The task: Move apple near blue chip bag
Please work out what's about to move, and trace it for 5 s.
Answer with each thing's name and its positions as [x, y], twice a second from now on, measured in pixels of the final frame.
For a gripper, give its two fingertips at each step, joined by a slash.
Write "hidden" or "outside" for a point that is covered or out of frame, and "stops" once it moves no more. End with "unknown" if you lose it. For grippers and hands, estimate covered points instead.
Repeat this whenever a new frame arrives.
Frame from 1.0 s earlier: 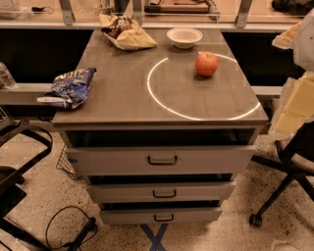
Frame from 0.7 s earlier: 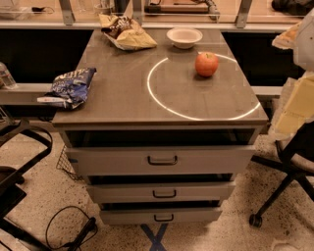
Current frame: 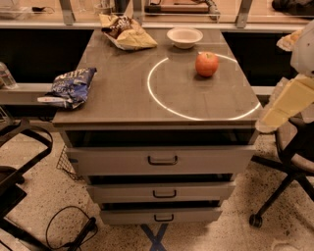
robot gripper: [260, 128]/[278, 44] [253, 107]/[283, 37] [246, 87]/[287, 30] [239, 73]/[286, 28] [231, 71]/[274, 36] [215, 71]/[255, 41] [198, 69]/[233, 47] [190, 69]/[219, 50] [190, 65]/[208, 51] [191, 64]/[199, 54] [190, 64]/[197, 54]

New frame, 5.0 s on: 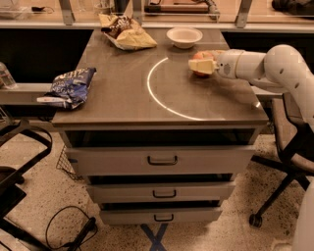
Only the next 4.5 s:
red apple: [203, 64] [199, 60] [195, 56] [184, 56] [159, 65] [135, 73] [120, 84] [115, 88] [112, 89] [111, 89]
robot gripper: [190, 64]/[197, 54] [185, 61]/[193, 50] [180, 58]/[189, 45] [169, 59]/[178, 44] [145, 69]/[155, 52] [121, 79]/[131, 59] [106, 91]/[116, 71] [102, 96]/[111, 75] [100, 98]/[108, 76] [98, 100]/[108, 76]

